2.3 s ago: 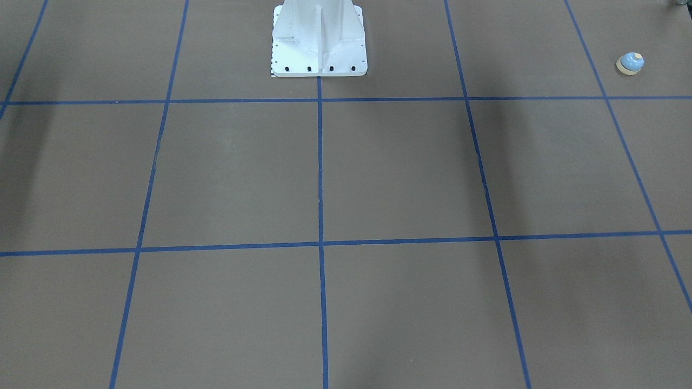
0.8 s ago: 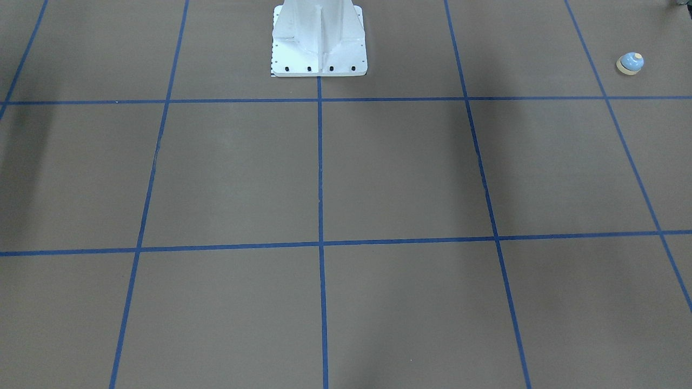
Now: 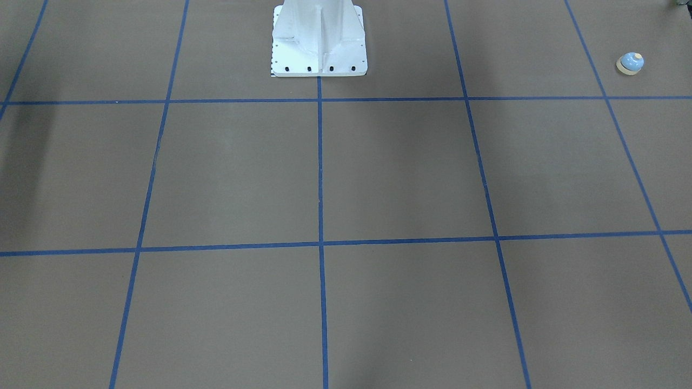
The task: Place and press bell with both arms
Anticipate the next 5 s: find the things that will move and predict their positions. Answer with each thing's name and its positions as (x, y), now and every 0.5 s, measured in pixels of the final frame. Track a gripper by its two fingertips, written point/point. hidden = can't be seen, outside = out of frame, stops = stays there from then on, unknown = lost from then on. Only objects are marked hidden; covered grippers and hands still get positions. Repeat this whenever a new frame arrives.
robot's left gripper: outside outside/(680, 61) (661, 32)/(650, 67) (647, 26)/(650, 60) (656, 25)/(667, 56) (649, 33)/(664, 61) (630, 39)/(647, 64) (622, 47)/(639, 71) (627, 50)/(643, 73) (631, 52)/(647, 76) (634, 52)/(649, 76)

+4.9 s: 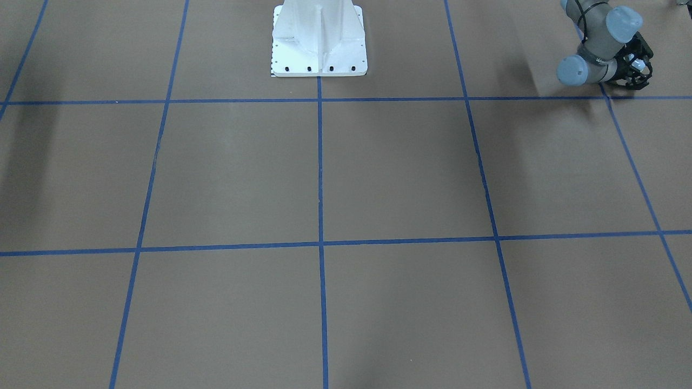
small blue bell: (639, 67) (645, 60) (651, 52) (658, 49) (666, 62) (675, 76) (663, 141) (633, 205) (548, 243) (450, 220) (352, 197)
robot's left gripper: (634, 52)/(649, 76) (634, 54)/(645, 72) (639, 50)/(649, 67) (659, 31)/(668, 50) (669, 24)/(675, 45) (678, 59)/(680, 82) (687, 121)/(685, 146) (651, 201)/(642, 227) (559, 242)/(540, 261) (433, 238)/(405, 242) (356, 207)/(328, 202)

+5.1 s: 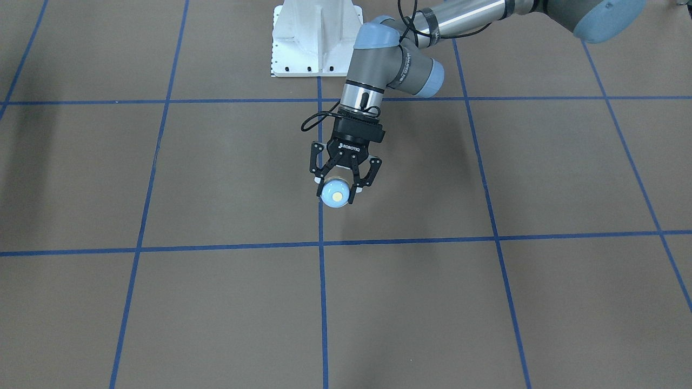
small blue bell: (335, 193) (314, 186) (303, 189) (293, 195) (289, 197) (290, 198) (291, 199) (296, 199) (301, 199) stops
robot's left gripper: (348, 204)/(320, 197) (325, 196)/(298, 187) (308, 200)/(282, 193) (298, 203)/(272, 196) (302, 209)/(276, 202) (304, 210)/(279, 204) (301, 208)/(275, 200) (306, 206)/(273, 196) (302, 200)/(263, 187) (342, 244)/(300, 231) (493, 294)/(447, 281)

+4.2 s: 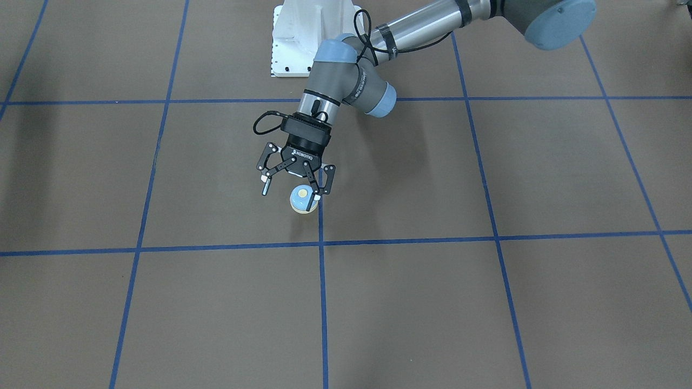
robot's left gripper: (306, 211)/(266, 197) (400, 273)/(357, 262) (575, 298)/(527, 283) outside/(646, 267) outside outside outside stops
robot's right gripper: outside outside outside (78, 187)/(31, 189) (148, 184)/(127, 184) (193, 178)/(193, 178) (245, 176)/(245, 176) (294, 187)/(294, 187) (301, 191)/(301, 191) (303, 196)/(303, 196) (303, 197)/(303, 197)

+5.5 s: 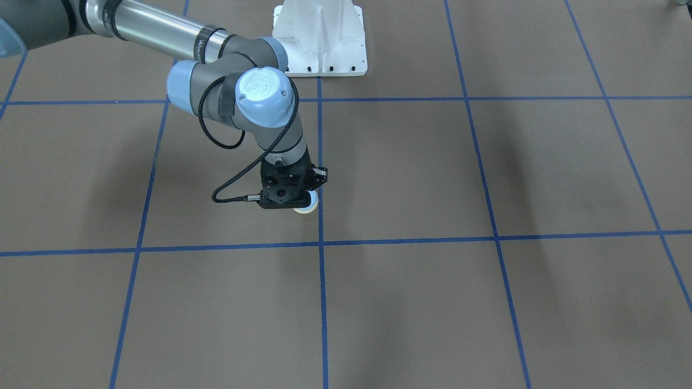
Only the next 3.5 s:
robot's right gripper: (303, 197)/(303, 197) (265, 187)/(248, 187) (182, 170)/(137, 174) (96, 170)/(45, 172) outside outside outside outside

